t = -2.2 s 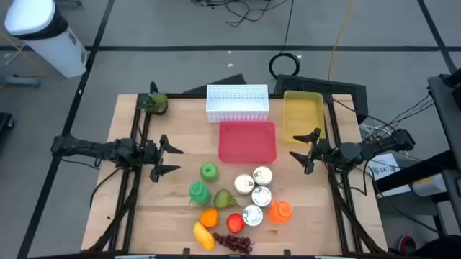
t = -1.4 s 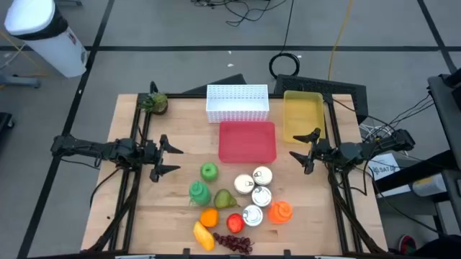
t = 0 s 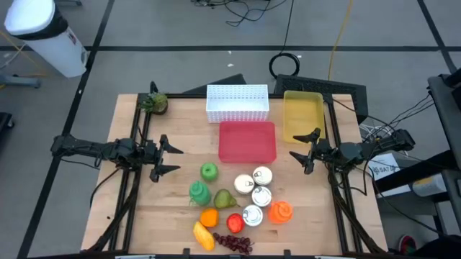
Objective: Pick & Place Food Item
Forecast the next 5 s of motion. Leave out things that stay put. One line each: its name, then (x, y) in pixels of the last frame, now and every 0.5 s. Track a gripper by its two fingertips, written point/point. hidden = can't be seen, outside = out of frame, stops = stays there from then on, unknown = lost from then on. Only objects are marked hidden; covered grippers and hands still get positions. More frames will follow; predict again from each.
robot's right gripper: (289, 153)/(292, 139) (289, 153)/(292, 139) (289, 153)/(292, 139) (289, 153)/(292, 139) (289, 153)/(292, 139) (289, 153)/(292, 139) (289, 152)/(292, 139) (292, 144)/(294, 136) (295, 143)/(296, 134) (299, 179)/(291, 165) (299, 212)/(291, 192)

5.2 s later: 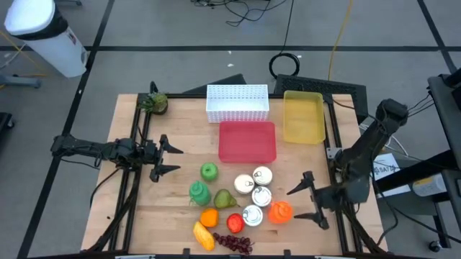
orange bottle: (280, 212) (280, 212) (280, 212) (279, 211) (271, 189) (263, 163) (254, 123) (247, 91) (252, 94) (256, 97) (259, 99)
robot's right gripper: (294, 216)/(288, 194) (291, 221)/(285, 200) (284, 219)/(281, 199) (283, 215)/(281, 202) (285, 209)/(282, 195) (271, 151)/(272, 140) (254, 98)/(258, 90) (248, 79)/(254, 73) (252, 82)/(260, 77) (256, 91)/(263, 86) (255, 91)/(263, 84)

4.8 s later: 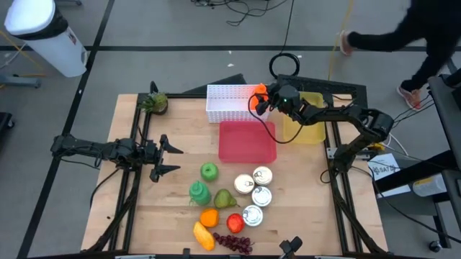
robot's left gripper: (184, 153)/(181, 168) (184, 153)/(181, 168) (184, 153)/(181, 168) (184, 153)/(181, 168) (184, 153)/(181, 168) (180, 147)/(176, 162) (180, 145)/(176, 158) (190, 162)/(185, 177) (198, 176)/(194, 192) stops
robot's right gripper: (255, 92)/(263, 85) (255, 89)/(265, 80) (268, 97)/(277, 87) (276, 142)/(279, 131) (282, 163)/(281, 154) (289, 170)/(287, 164) stops

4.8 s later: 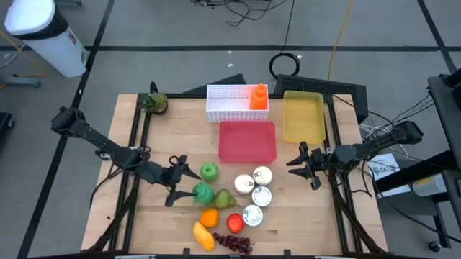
robot's left gripper: (201, 179)/(197, 195) (199, 172)/(197, 189) (198, 176)/(200, 192) (201, 183)/(207, 196) (202, 181)/(209, 194) (201, 181)/(207, 195) (201, 181)/(206, 195) (199, 177)/(205, 191) (201, 179)/(206, 194) stops

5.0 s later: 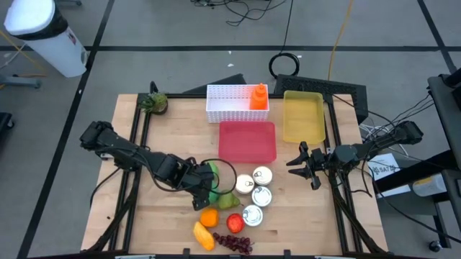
green bottle: (207, 191) (207, 191) (210, 180) (210, 143) (214, 93) (216, 84) (218, 96) (218, 97) stops
robot's left gripper: (204, 178)/(209, 193) (207, 180)/(210, 192) (206, 171)/(210, 183) (203, 135)/(209, 146) (203, 81)/(211, 88) (209, 76)/(217, 82) (211, 86)/(219, 92) (213, 91)/(221, 97) (213, 90)/(222, 98) (214, 89)/(222, 99) (216, 73)/(226, 83)

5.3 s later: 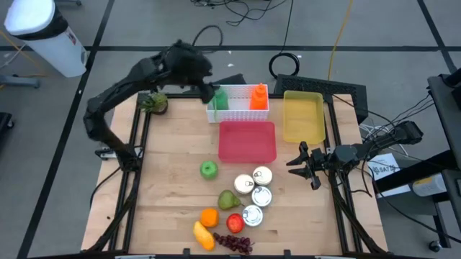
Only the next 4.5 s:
robot's left gripper: (212, 77)/(219, 89) (213, 129)/(214, 145) (204, 142)/(204, 157) (203, 146)/(204, 159) (206, 146)/(207, 159) (206, 144)/(208, 156) stops
robot's right gripper: (287, 171)/(286, 166) (288, 171)/(286, 166) (294, 163)/(292, 159) (278, 167)/(276, 163) (263, 169)/(262, 165) (264, 178)/(263, 172) (263, 178)/(263, 178) (272, 173)/(272, 173) (275, 178)/(275, 178) (273, 178)/(273, 178)

